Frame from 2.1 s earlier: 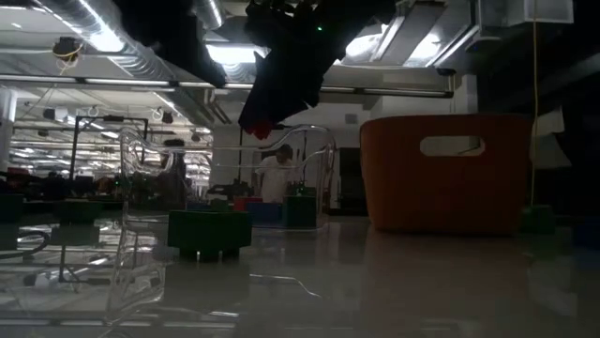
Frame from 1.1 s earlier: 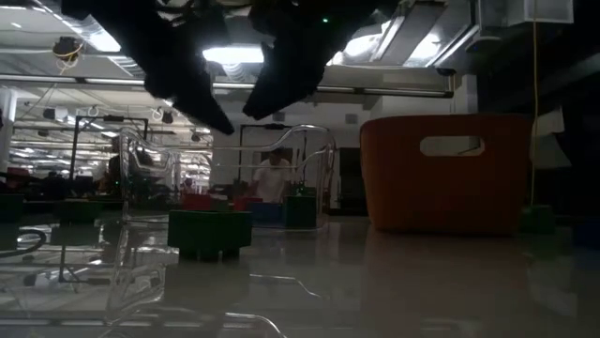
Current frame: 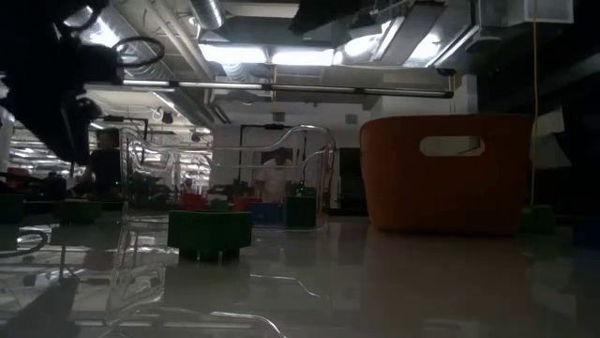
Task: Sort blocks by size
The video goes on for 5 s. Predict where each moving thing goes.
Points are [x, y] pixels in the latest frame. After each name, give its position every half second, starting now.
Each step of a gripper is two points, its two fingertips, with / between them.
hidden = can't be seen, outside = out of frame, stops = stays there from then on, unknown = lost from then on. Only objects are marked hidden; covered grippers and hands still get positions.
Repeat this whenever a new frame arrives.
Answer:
green block: [78, 212] [78, 212] [90, 213] [101, 213] [106, 213] [106, 213] [106, 213] [77, 178] [128, 185] [199, 202] [228, 209]
robot's left gripper: [87, 164]/[74, 161] [91, 191]/[72, 191] [78, 215]/[60, 218] [87, 208]/[78, 208] [93, 208]/[77, 207] [108, 211]/[92, 215] [107, 219]/[97, 222] [65, 208]/[50, 200] [187, 45]/[168, 18] [214, 125]/[214, 117] [198, 117]/[185, 100]
robot's right gripper: outside/[292, 19] outside outside outside/[297, 15] [315, 21]/[298, 47] [316, 21]/[298, 47] [316, 21]/[298, 47] [316, 13]/[297, 43] [284, 34]/[268, 61] [277, 99]/[262, 112] [230, 93]/[216, 101]

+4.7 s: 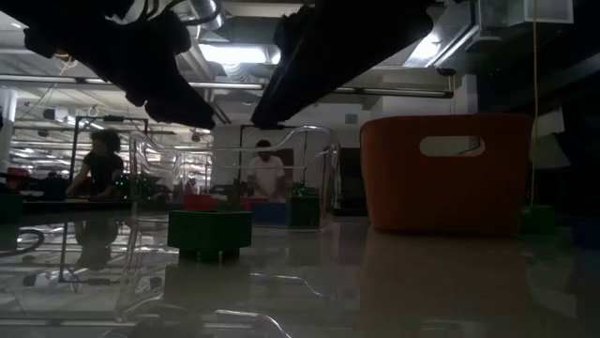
green studded block: [210, 235] [210, 235] [212, 232] [222, 233] [216, 182] [231, 114] [261, 147] [289, 197] [300, 203] stops
green block: [7, 208] [7, 208] [7, 208] [7, 208] [7, 208] [7, 208] [7, 208] [7, 208] [7, 208] [42, 161] [102, 83]
robot's left gripper: [213, 126]/[212, 116] [178, 109]/[155, 88] [152, 101]/[119, 71] [150, 100]/[116, 69] [147, 94]/[112, 64] [85, 96]/[50, 69] [21, 131]/outside [18, 173]/[4, 176] [25, 190]/[16, 196] outside outside
robot's right gripper: [270, 94]/[255, 107] [212, 120]/[195, 118] [201, 190]/[181, 173] [221, 221]/[196, 206] [212, 209]/[198, 202] [222, 82]/[213, 76] [251, 109]/[250, 100] [253, 111]/[253, 105] [268, 60]/[259, 55] [303, 48]/[286, 45] [380, 53]/[354, 52]

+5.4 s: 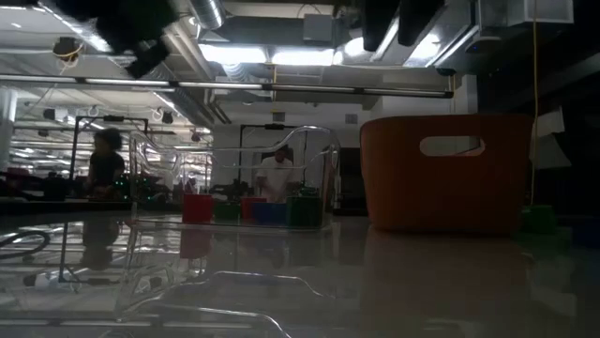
red block: [198, 208] [185, 208] [177, 207] stops
green block: [150, 21] [211, 139] [247, 210] stops
blue block: [588, 234] [588, 234] [588, 234] [588, 234] [588, 234] [589, 234] [591, 234] [591, 234] [591, 234] [557, 204] [298, 58]
orange basket: [445, 174] [445, 174] [445, 174] [445, 174] [445, 174] [436, 174] [421, 175] stops
robot's left gripper: [155, 35]/[136, 4] [232, 86]/[231, 79] [231, 86]/[229, 78] [231, 86]/[229, 78] [230, 87]/[230, 77] [230, 87]/[230, 77] [230, 88]/[229, 77] [229, 89]/[229, 79] [227, 91]/[227, 81] [214, 79]/[209, 65] [125, 115]/[112, 99]
robot's right gripper: [405, 32]/[371, 39] outside/[393, 5] outside/[551, 14] outside outside outside/[589, 202] outside outside outside outside [289, 47]/[291, 57]

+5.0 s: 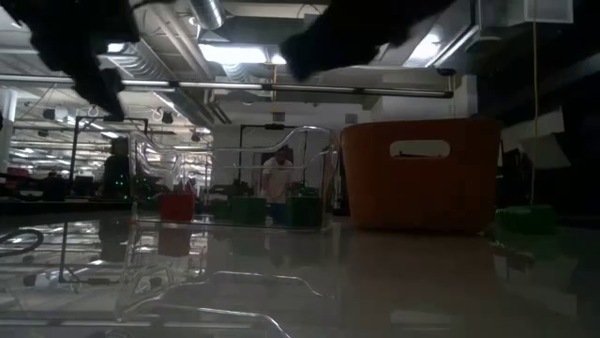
blue block: [298, 58] [278, 134] [274, 210] [274, 210] [274, 210] [275, 210] [276, 210] [278, 212] stops
orange basket: [421, 175] [421, 175] [421, 175] [421, 175] [421, 175] [421, 175] [421, 175] [435, 175] [441, 175] stops
robot's left gripper: [125, 115]/[112, 99] [27, 145]/[18, 128] outside outside outside [9, 177]/outside outside outside outside [4, 176]/outside outside
robot's right gripper: [289, 47]/[291, 57] [265, 97]/[273, 105] [262, 93]/[272, 104] [263, 94]/[273, 105] [264, 96]/[273, 106] [266, 89]/[269, 104] [289, 118]/[287, 129] [299, 111]/[289, 122] [293, 114]/[287, 117] [283, 102]/[278, 106] [283, 102]/[278, 106]

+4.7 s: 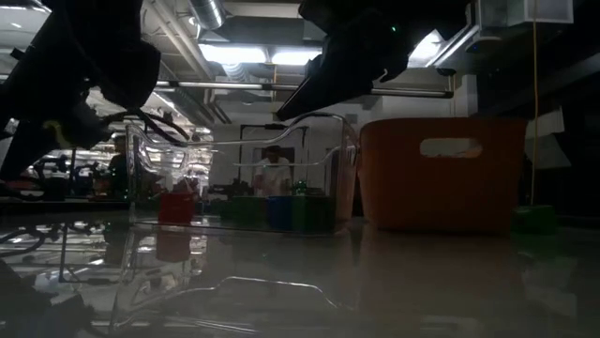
red block: [175, 209] [177, 209] [183, 209] [190, 209] stops
green studded block: [303, 211] [305, 211] [312, 212] [321, 212] stops
green block: [249, 212] [252, 212] [261, 213] [272, 213] stops
blue block: [280, 213] [283, 213] [291, 213] [301, 213] stops
red block: hidden hidden hidden [3, 208] [3, 208] [3, 208] [3, 208] [3, 208] [3, 208] [31, 163] [124, 94]
clear plastic bin: [243, 178] [245, 178] [250, 179] [256, 179] stops
robot's left gripper: [1, 178]/outside outside outside outside outside outside [5, 185]/outside [9, 201]/outside [12, 221]/outside [6, 211]/outside [159, 64]/[145, 48]
robot's right gripper: [283, 102]/[278, 106] [283, 102]/[278, 106] [282, 100]/[277, 104] [283, 101]/[277, 105] [275, 83]/[270, 89] [273, 68]/[267, 74] [279, 75]/[272, 80] [281, 77]/[273, 82] [289, 69]/[280, 75] [329, 34]/[318, 43] [380, 36]/[366, 47]

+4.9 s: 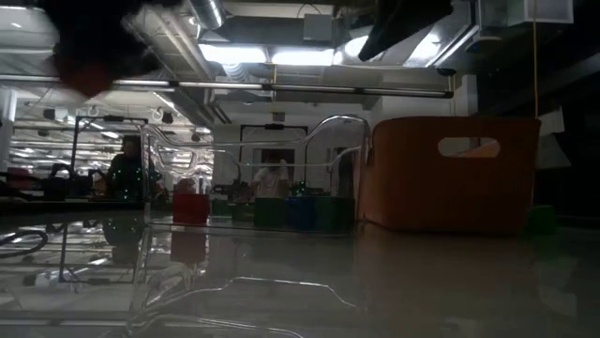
red block: [190, 209] [190, 209] [190, 209] [190, 209] [190, 209] [190, 209] [190, 209] [190, 209] [182, 209] [173, 209] [173, 209]
red block: [86, 73] [277, 179] hidden hidden hidden hidden hidden hidden hidden hidden hidden
blue block: hidden hidden hidden hidden hidden hidden hidden [185, 133] [229, 173] [274, 212] [274, 212]
robot's left gripper: [97, 99]/[78, 83] [260, 72]/[254, 63] [237, 117]/[242, 117] [196, 170]/[196, 171] [202, 185]/[200, 189] [193, 205]/[192, 210] [194, 209]/[193, 212] [191, 153]/[190, 151] [225, 100]/[222, 88] [231, 142]/[223, 131] [253, 124]/[252, 122]
robot's right gripper: [375, 39]/[361, 48] [383, 36]/[370, 48] [389, 42]/[374, 52] [389, 43]/[375, 53] [388, 43]/[374, 54] [383, 40]/[371, 52] [338, 41]/[337, 51] [308, 94]/[317, 101] [299, 137]/[313, 142] [298, 141]/[312, 146] [322, 102]/[330, 107]

